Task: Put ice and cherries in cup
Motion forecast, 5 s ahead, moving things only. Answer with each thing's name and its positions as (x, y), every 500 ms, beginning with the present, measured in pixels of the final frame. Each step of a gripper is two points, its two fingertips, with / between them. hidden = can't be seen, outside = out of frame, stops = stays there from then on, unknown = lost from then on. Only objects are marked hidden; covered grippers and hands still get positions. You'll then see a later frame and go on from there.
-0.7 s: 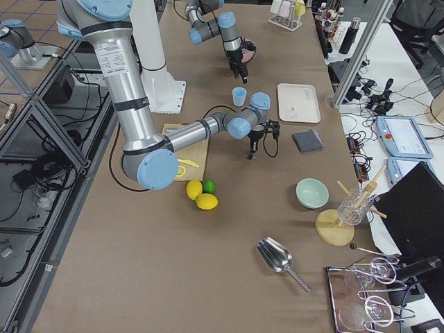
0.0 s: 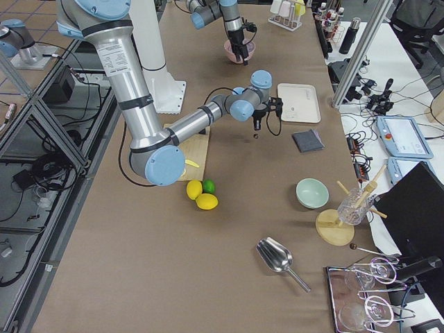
small dark red cherry: (256, 136) (252, 104) (246, 89) (241, 87) hidden hidden hidden hidden hidden hidden hidden
robot's left gripper: (238, 64)/(245, 67) (239, 51)/(245, 55) (241, 46)/(246, 51) (241, 45)/(246, 50) (240, 45)/(247, 50) (240, 45)/(247, 50) (241, 44)/(247, 49) (252, 25)/(253, 33) (251, 5)/(247, 12) outside/(242, 4) outside/(242, 2)
robot's right gripper: (256, 129)/(256, 130) (253, 93)/(253, 94) (245, 81)/(245, 82) (240, 79)/(240, 80) (237, 79)/(237, 80) (237, 79)/(237, 83) (244, 84)/(244, 90) (252, 117)/(254, 128) (255, 176)/(264, 195) (237, 217)/(246, 241) (231, 222)/(239, 247)

